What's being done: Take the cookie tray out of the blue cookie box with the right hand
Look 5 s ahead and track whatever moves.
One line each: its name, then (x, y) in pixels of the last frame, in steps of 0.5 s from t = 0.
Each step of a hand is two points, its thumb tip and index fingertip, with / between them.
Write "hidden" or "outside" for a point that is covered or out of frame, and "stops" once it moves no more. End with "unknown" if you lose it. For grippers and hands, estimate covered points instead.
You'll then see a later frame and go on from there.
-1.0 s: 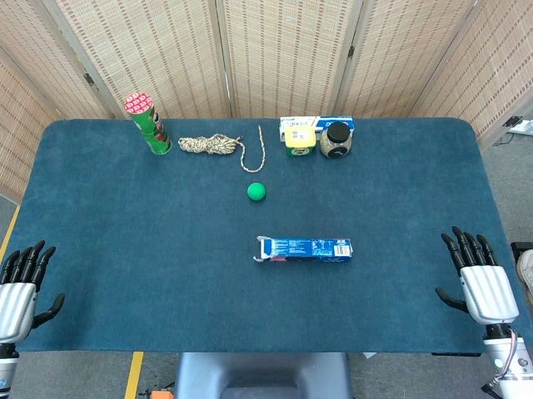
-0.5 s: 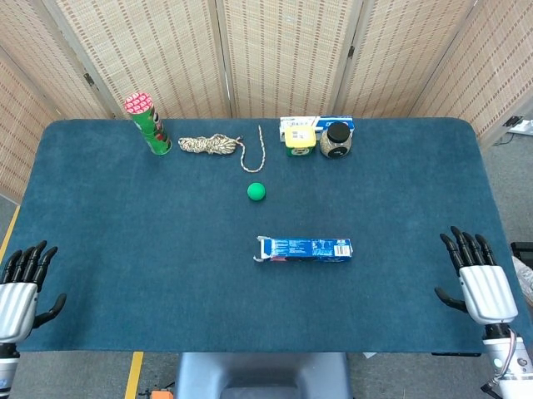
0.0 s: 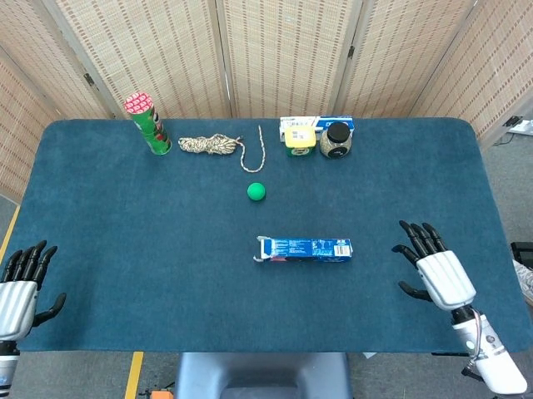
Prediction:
blue cookie box: (305, 249) (305, 249) (305, 249) (305, 249) (305, 249) (302, 247) (338, 227) (362, 219) (364, 223) (323, 245) (314, 253)
blue cookie packet: hidden hidden hidden hidden hidden hidden hidden (326, 223) (335, 233) stops
right robot hand: (400, 283)/(392, 249) (374, 263)/(368, 231) (357, 262)/(351, 231) (347, 261)/(342, 232) (346, 259)/(342, 236) (344, 255)/(339, 232) (369, 241)/(364, 215) (388, 236)/(384, 207) (395, 240)/(393, 209) (364, 261)/(363, 234) (355, 265)/(353, 238)

